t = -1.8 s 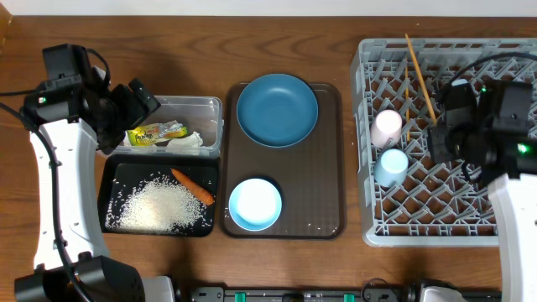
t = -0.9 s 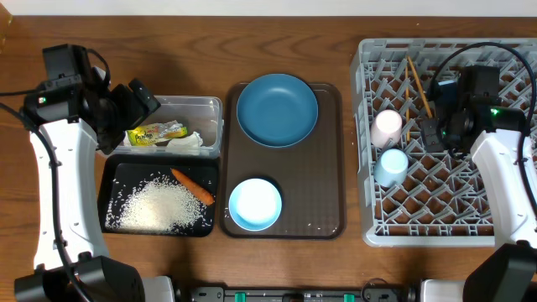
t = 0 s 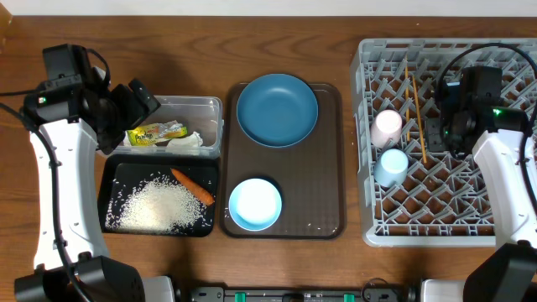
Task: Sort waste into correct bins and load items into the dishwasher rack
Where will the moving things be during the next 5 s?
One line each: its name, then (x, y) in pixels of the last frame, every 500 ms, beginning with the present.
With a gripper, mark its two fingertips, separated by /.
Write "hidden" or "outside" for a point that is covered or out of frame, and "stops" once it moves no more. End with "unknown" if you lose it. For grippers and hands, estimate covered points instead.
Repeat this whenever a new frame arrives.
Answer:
right gripper: (431, 124)/(446, 122) (390, 131)/(404, 125) (340, 146)/(352, 137) (265, 192)/(277, 182) (235, 217)/(247, 207) (232, 223)/(243, 213) (232, 223)/(243, 213) (234, 222)/(243, 214) (235, 221)/(241, 215) (236, 221)/(241, 216) (240, 211)/(245, 206)

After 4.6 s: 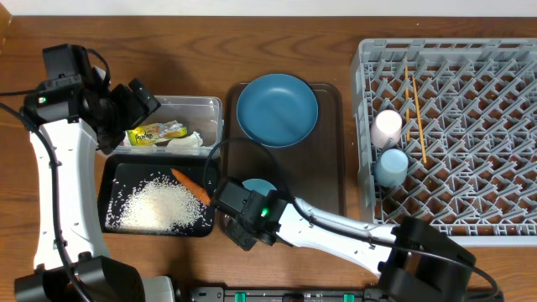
small light blue bowl: (255, 204) (258, 192) (261, 180) (287, 154) (402, 70) (415, 46) (415, 58) (423, 65) (433, 70) (435, 85) (433, 88)
right gripper: (236, 221)/(241, 216) (241, 208)/(246, 203) (245, 196)/(250, 191) (273, 169)/(278, 164) (392, 81)/(394, 76) (415, 55)/(417, 51) (419, 63)/(421, 59) (431, 70)/(433, 66) (444, 76)/(446, 72) (469, 95)/(472, 82) (472, 98)/(475, 84)

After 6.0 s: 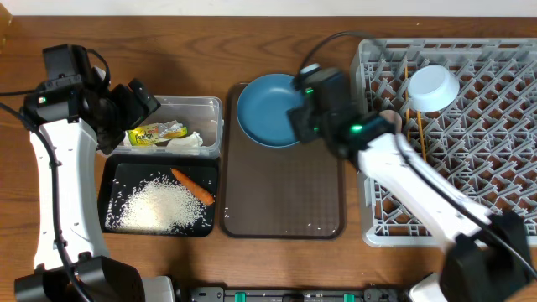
dark blue plate: (277, 110) (277, 110) (278, 113) (282, 115) (293, 122) (288, 127) (336, 121) (401, 117) (429, 111) (436, 118) (447, 131)
right gripper: (291, 122)/(300, 109) (250, 141)/(262, 128) (253, 144)/(260, 135) (256, 142)/(261, 137) (263, 146)/(268, 141) (258, 148)/(263, 143) (305, 138)/(308, 133) (374, 121)/(376, 116) (420, 108)/(421, 104) (442, 111)/(444, 107) (462, 122)/(464, 118)

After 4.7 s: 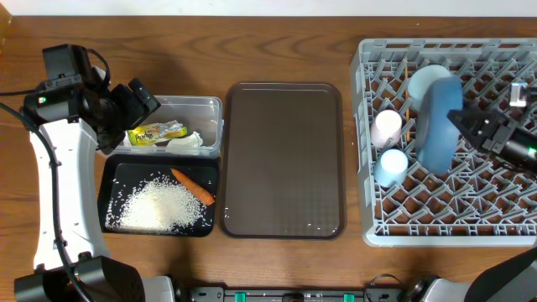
dark blue plate: (439, 125) (452, 135) (465, 164) (461, 168) stops
right gripper: (447, 117)/(449, 112) (472, 126)/(474, 122) (506, 165)/(508, 161) (514, 195)/(508, 159) (435, 131)/(446, 114) (396, 133)/(404, 107) (379, 141)/(379, 108) (389, 144)/(389, 110) (415, 151)/(445, 128) (456, 186)/(527, 187) (463, 219)/(526, 225)

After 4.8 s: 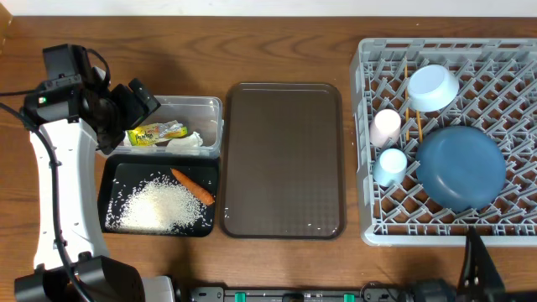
left gripper: (120, 141)/(158, 106) (120, 141)/(158, 106) (120, 141)/(158, 106) (120, 141)/(158, 106) (120, 141)/(158, 106) (120, 141)/(158, 106) (120, 141)/(158, 106) (120, 141)/(158, 106) (117, 137)/(158, 104) (118, 145)/(168, 121) (106, 192)/(158, 180)
right gripper: (472, 228)/(535, 235) (451, 206)/(512, 209) (431, 184)/(487, 184) (410, 162)/(463, 159) (396, 169)/(447, 164) (387, 173)/(437, 167) stops

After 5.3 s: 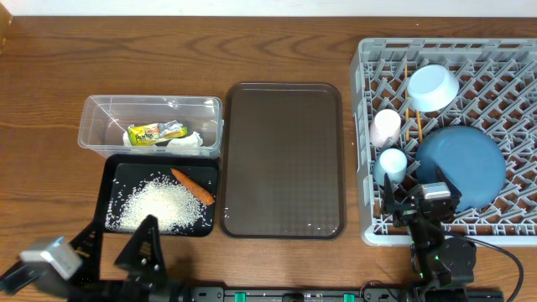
left gripper: (98, 221)/(152, 216) (122, 186)/(175, 182) (125, 169)/(174, 169) (147, 168)/(190, 165) (155, 163)/(194, 161) (155, 166)/(194, 164) (157, 171)/(195, 167) stops

